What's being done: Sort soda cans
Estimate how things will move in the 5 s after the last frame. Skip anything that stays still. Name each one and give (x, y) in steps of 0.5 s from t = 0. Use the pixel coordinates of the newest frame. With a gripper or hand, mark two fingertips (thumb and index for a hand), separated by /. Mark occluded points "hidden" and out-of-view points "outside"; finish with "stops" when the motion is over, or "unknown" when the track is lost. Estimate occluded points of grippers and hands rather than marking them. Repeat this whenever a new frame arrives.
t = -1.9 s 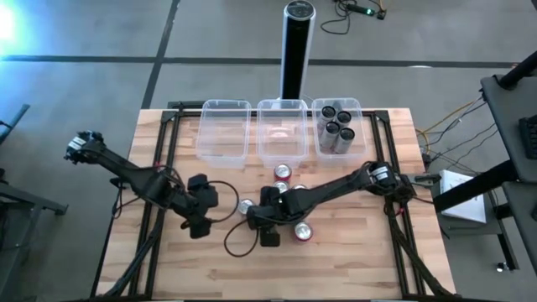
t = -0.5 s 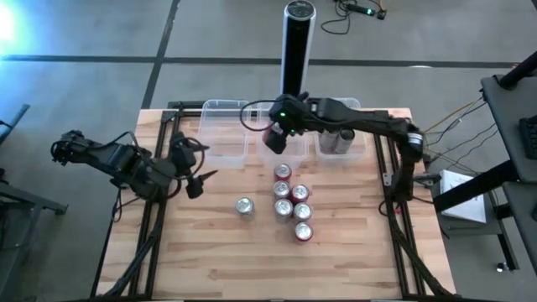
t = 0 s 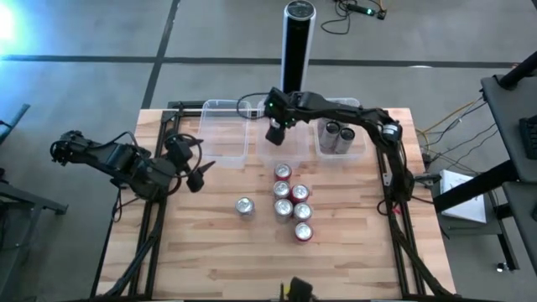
red soda can: (283, 176) (283, 176) (283, 176) (283, 176) (283, 176) hidden hidden hidden (263, 176) (279, 145) (278, 143)
robot's left gripper: (204, 141)/(215, 160) (203, 139)/(215, 158) (203, 139)/(215, 158) (203, 141)/(215, 159) (206, 145)/(216, 164) (211, 149)/(219, 169) (212, 151)/(220, 171) stops
robot's right gripper: (272, 131)/(279, 119) (270, 127)/(279, 116) (268, 127)/(279, 115) (265, 123)/(275, 110) (269, 170)/(288, 163) (273, 171)/(292, 169) (272, 171)/(291, 169) (272, 173)/(287, 171) (254, 169)/(269, 165) (274, 131)/(289, 125) (272, 138)/(286, 134)

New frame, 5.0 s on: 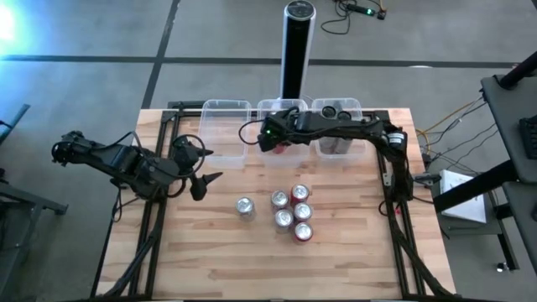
robot's right gripper: (272, 138)/(286, 134) (271, 137)/(284, 132) (269, 142)/(282, 134) (267, 143)/(281, 135) (269, 148)/(279, 132) (258, 164)/(265, 150) (254, 166)/(260, 153) (253, 164)/(259, 150) (292, 197)/(304, 178) (294, 202)/(307, 186) (291, 203)/(303, 188)

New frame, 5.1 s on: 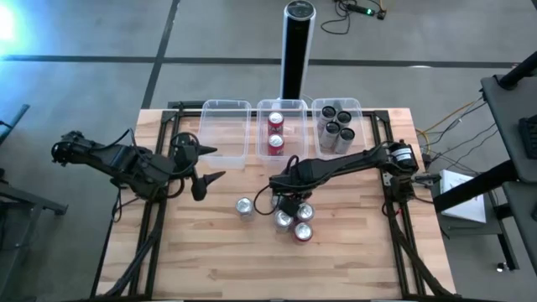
red soda can: (300, 196) hidden hidden hidden (291, 126) (289, 132) (288, 135) (288, 135) (288, 135) (288, 135) hidden
robot's right gripper: (293, 204)/(304, 189) (297, 200)/(306, 187) (286, 157)/(298, 145) (288, 122)/(302, 113) (286, 126)/(298, 117) (283, 135)/(294, 126) (280, 137)/(293, 127) (272, 136)/(285, 123) (269, 152)/(286, 144) (268, 149)/(285, 146) (269, 148)/(281, 147)

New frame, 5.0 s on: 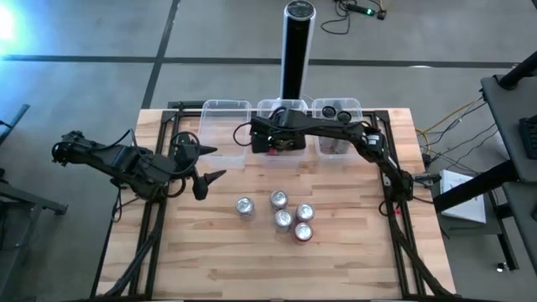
human hand: outside outside (440, 55)/(443, 62) (383, 47)/(386, 58) (288, 34)/(290, 50) (274, 47)/(287, 61) (195, 35)/(202, 46) (117, 22)/(117, 32) (71, 15)/(66, 23) outside outside
robot's left gripper: (218, 150)/(226, 170) (218, 150)/(226, 170) (218, 150)/(226, 170) (218, 150)/(226, 170) (218, 150)/(226, 170) (224, 156)/(228, 179) (229, 155)/(233, 179) (228, 154)/(232, 177) (226, 155)/(230, 179) (224, 157)/(229, 178) (234, 151)/(240, 174)
robot's right gripper: (269, 148)/(281, 147) (269, 149)/(276, 148) (269, 147)/(277, 146) (271, 144)/(285, 137) (290, 196)/(306, 181) (300, 227)/(321, 220) (297, 231)/(317, 226) (296, 233)/(315, 227) (312, 254)/(315, 231) stops

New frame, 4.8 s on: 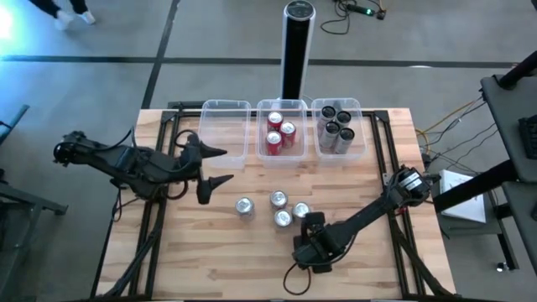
red soda can: hidden (336, 258) (334, 263) (332, 266) (325, 261) (295, 218) (265, 176) (256, 149) (251, 147) (240, 144) (228, 142)
silver soda can: (301, 213) (305, 199) (311, 186) (317, 182) (321, 179) stops
robot's left gripper: (227, 153)/(233, 174) (237, 150)/(243, 175) (238, 152)/(243, 176) (238, 157)/(242, 181) (221, 147)/(224, 172) (209, 159)/(207, 182) (220, 159)/(217, 182) (223, 151)/(223, 173) (241, 142)/(242, 163) (253, 145)/(252, 163) (250, 143)/(249, 158)
robot's right gripper: (315, 254)/(312, 233) (315, 258)/(315, 236) (318, 257)/(331, 241) (318, 258)/(334, 247) (305, 260)/(319, 252) (280, 225)/(293, 215) (244, 171)/(256, 158) (237, 143)/(249, 131) (232, 143)/(243, 129) (226, 145)/(236, 131) (225, 145)/(238, 128)

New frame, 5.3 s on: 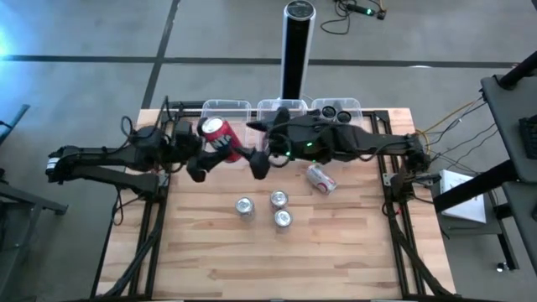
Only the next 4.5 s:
red soda can: (222, 140) (224, 143) (226, 147) (228, 153) (231, 158) (239, 173) (240, 180) (247, 172) (256, 161) (272, 150)
robot's left gripper: (235, 135)/(233, 151) (238, 140)/(235, 156) (238, 140)/(234, 156) (240, 149)/(234, 166) (240, 148)/(234, 170) (237, 161)/(233, 182) (240, 168)/(236, 189) (245, 171)/(241, 189) (246, 163)/(242, 182) (270, 136)/(273, 153)
robot's right gripper: (234, 145)/(247, 124) (222, 166)/(233, 146) (223, 166)/(232, 149) (224, 174)/(231, 158) (229, 178)/(237, 162) (247, 193)/(253, 177) (247, 200)/(252, 184) (247, 200)/(252, 185) (259, 189)/(266, 170) (287, 155)/(295, 133)

